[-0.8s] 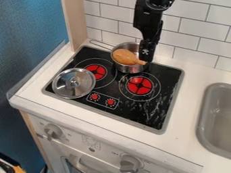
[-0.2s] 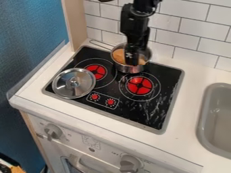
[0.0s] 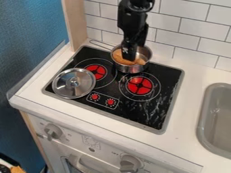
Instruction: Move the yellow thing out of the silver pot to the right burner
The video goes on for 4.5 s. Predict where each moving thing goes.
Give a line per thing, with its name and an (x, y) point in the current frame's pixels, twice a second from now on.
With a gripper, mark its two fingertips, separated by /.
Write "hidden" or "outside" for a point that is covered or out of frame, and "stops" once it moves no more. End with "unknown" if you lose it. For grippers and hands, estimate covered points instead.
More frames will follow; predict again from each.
yellow toy chicken drumstick: (127, 58) (127, 58) (128, 57) (127, 56) (125, 53) (139, 59) (148, 80) (142, 92) (144, 94) (146, 93)
silver pot with handle: (130, 57) (130, 57) (130, 57) (127, 57) (125, 57) stops
black robot gripper: (128, 60)/(140, 48) (127, 64)/(139, 52) (129, 67)/(141, 58) (132, 67)/(139, 59) (133, 64)/(138, 56) (148, 73)/(152, 66) (156, 100)/(160, 92) (150, 112)/(154, 103) (150, 112)/(158, 100) (152, 111)/(161, 95)

